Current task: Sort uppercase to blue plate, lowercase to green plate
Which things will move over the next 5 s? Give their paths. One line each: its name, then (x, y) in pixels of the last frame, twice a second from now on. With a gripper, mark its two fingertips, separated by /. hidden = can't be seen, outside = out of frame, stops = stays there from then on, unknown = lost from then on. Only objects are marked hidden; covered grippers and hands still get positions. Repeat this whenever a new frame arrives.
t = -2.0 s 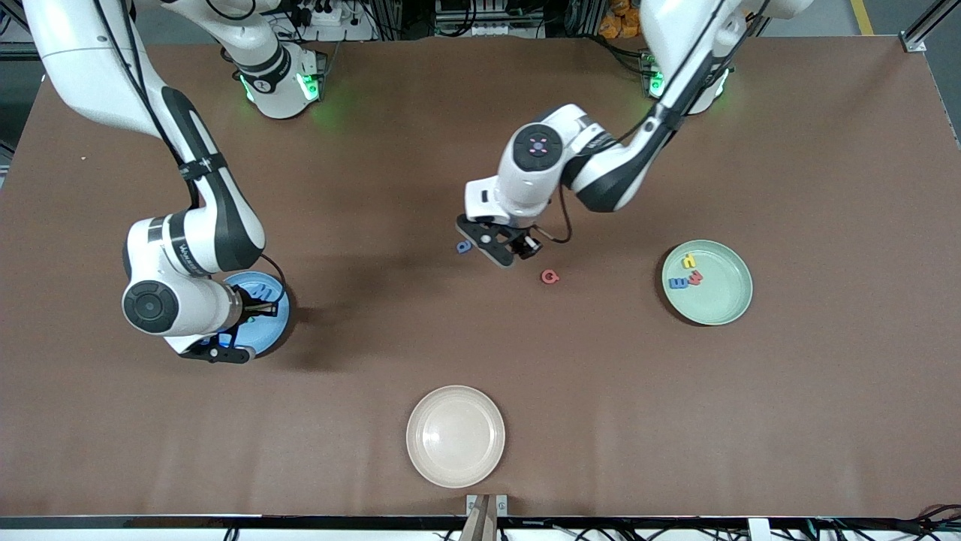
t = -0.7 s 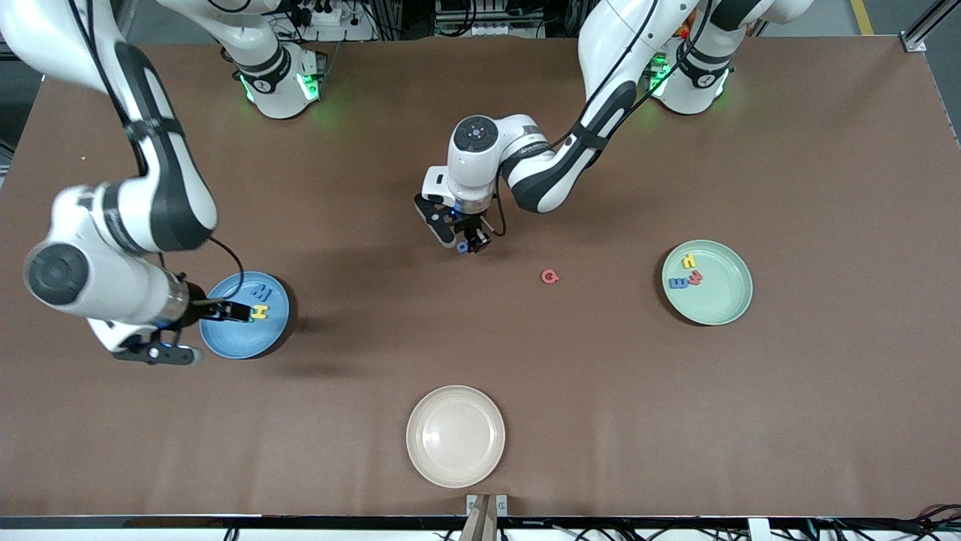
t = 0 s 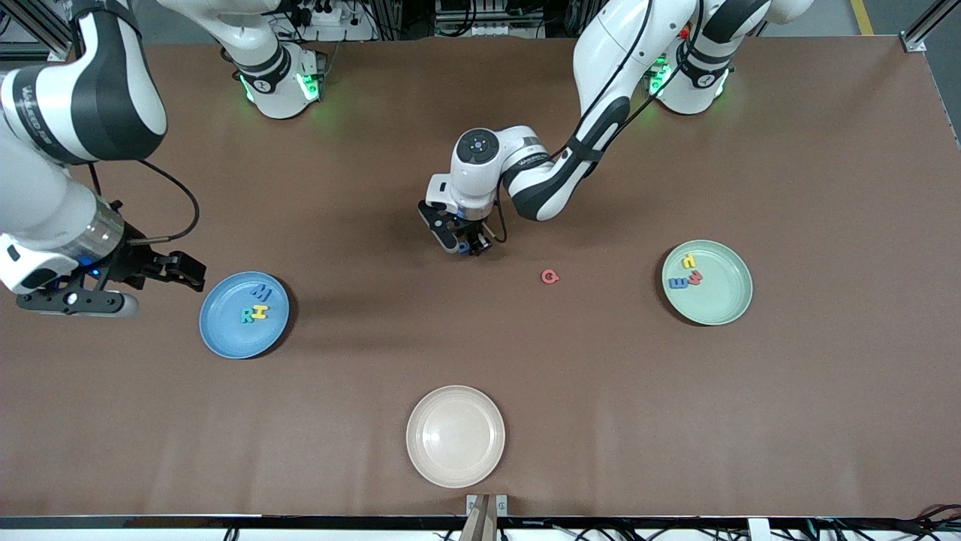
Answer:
blue letter g: (464, 246) (464, 247) (463, 248) (463, 249) hidden hidden hidden (719, 281) stops
robot's left gripper: (459, 235)/(472, 252) (458, 237)/(470, 253) (456, 240)/(462, 249) (461, 249)/(468, 257) (547, 259)/(557, 266) (651, 253)/(663, 259) (687, 263)/(697, 270) (711, 266)/(732, 278) (739, 268)/(782, 286) (793, 268)/(848, 282) (852, 230)/(918, 236)
robot's right gripper: (144, 283)/(199, 286) (157, 274)/(213, 273) (128, 256)/(187, 255) (121, 252)/(180, 249) (144, 251)/(202, 247) (271, 262)/(325, 259) (415, 273)/(461, 267) (472, 280)/(514, 272) (505, 282)/(544, 271) (517, 283)/(548, 265) (535, 286)/(561, 264)

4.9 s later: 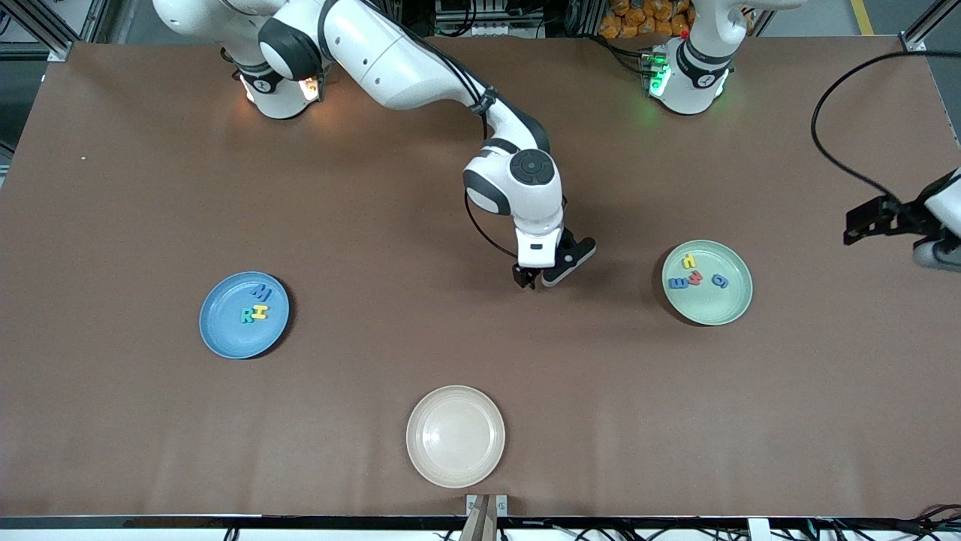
robot's left gripper: (845, 242)/(910, 252) (834, 220)/(896, 216) (840, 219)/(903, 215) (840, 219)/(903, 215) (830, 221)/(891, 217) (819, 219)/(879, 216) (825, 221)/(885, 217) (825, 222)/(885, 219) (812, 223)/(871, 221) stops
robot's right gripper: (531, 286)/(558, 264) (537, 287)/(561, 266) (539, 287)/(559, 269) (539, 287)/(558, 271) (541, 287)/(557, 274) (542, 286)/(553, 278) (540, 285)/(552, 276) (510, 293)/(524, 286) (397, 297)/(414, 293) (272, 290)/(292, 287) (208, 288)/(224, 288)

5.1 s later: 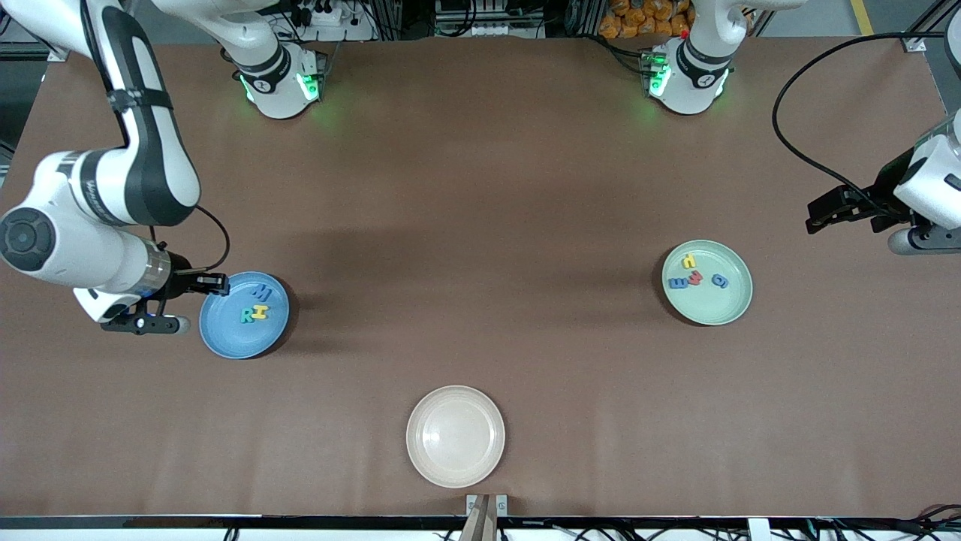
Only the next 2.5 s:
robot's right gripper: (209, 289)/(225, 290) (204, 292)/(220, 292) (184, 297)/(221, 298) (139, 296)/(185, 296) (106, 277)/(157, 275) (88, 262)/(141, 262)

